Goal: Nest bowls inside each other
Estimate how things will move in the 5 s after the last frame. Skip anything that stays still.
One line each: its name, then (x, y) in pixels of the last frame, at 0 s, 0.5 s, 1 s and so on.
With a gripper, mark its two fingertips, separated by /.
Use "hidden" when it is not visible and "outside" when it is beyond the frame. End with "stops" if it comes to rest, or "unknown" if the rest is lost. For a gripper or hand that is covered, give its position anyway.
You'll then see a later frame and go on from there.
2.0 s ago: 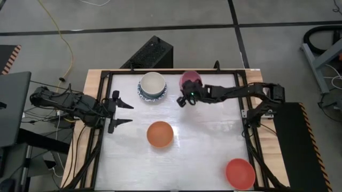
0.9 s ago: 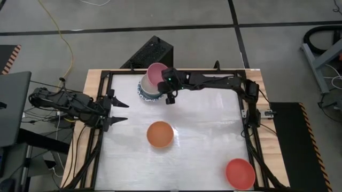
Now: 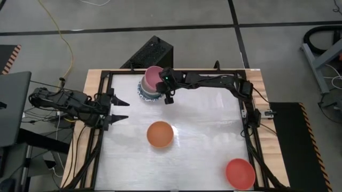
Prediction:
robot's right gripper: (156, 92)/(156, 92) (156, 93)/(155, 89) (152, 92)/(152, 84) (152, 85)/(152, 85) (152, 89)/(152, 89) (157, 87)/(157, 86) (184, 107)/(184, 106) (213, 124)/(213, 123) (234, 135)/(235, 135) (240, 149)/(243, 147) (240, 161)/(244, 156)

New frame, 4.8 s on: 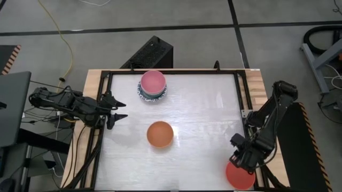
red bowl: (240, 174) (240, 174) (240, 174) (234, 172) (207, 153) (191, 123) (181, 102) (169, 87) (156, 76) (155, 77) (155, 79)
robot's right gripper: (239, 157)/(243, 152) (241, 163)/(245, 157) (240, 163)/(244, 157) (238, 161)/(239, 159) (216, 145)/(216, 145) (199, 116)/(199, 115) (188, 96)/(188, 96) (177, 79)/(177, 79) (163, 69)/(163, 69) (162, 72)/(162, 71) (163, 75)/(163, 74)

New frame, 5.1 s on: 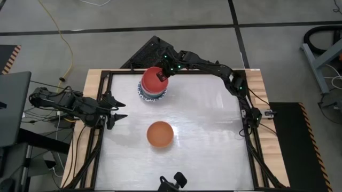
robot's right gripper: (163, 75)/(164, 74) (161, 75)/(164, 73) (158, 76)/(161, 73) (154, 84)/(155, 81) (169, 87)/(170, 85) (197, 89)/(198, 87) (190, 92)/(191, 90) (172, 89)/(173, 88) (161, 87)/(162, 85) stops

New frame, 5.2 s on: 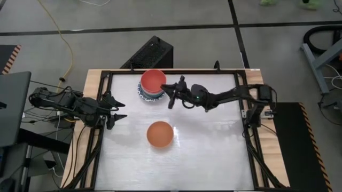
orange bowl: (160, 134) (160, 134) (160, 134) (164, 134) (165, 134) (161, 119) (156, 90) (153, 76) stops
robot's right gripper: (160, 87)/(161, 85) (172, 124)/(172, 122) (168, 127)/(171, 121) (169, 127)/(172, 123) (169, 127)/(169, 127) (168, 114)/(168, 114) (164, 79)/(164, 79) (162, 69)/(162, 69) (161, 69)/(162, 69) (163, 72)/(164, 72) (161, 73)/(164, 71)

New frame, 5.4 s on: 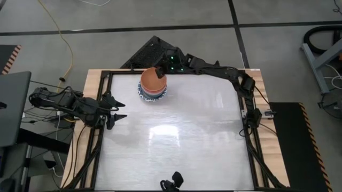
robot's left gripper: (126, 106)/(127, 115) (126, 106)/(127, 115) (126, 106)/(127, 115) (126, 106)/(127, 115) (126, 106)/(127, 115) (126, 102)/(128, 112) (127, 106)/(128, 115) (127, 106)/(128, 116) (127, 104)/(129, 114) (126, 93)/(130, 102) (128, 103)/(129, 112)
robot's right gripper: (156, 68)/(160, 65) (151, 70)/(152, 67) (184, 91)/(183, 86) (218, 104)/(217, 97) (218, 114)/(217, 108) (224, 114)/(223, 109) (222, 116)/(221, 110) (220, 116)/(219, 111) (217, 118)/(217, 113) (218, 115)/(217, 110) (217, 115)/(217, 110)

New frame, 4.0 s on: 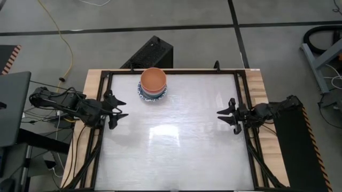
robot's left gripper: (127, 104)/(129, 114) (126, 93)/(130, 102) (128, 103)/(129, 112) (133, 109)/(133, 118) (134, 113)/(133, 123) stops

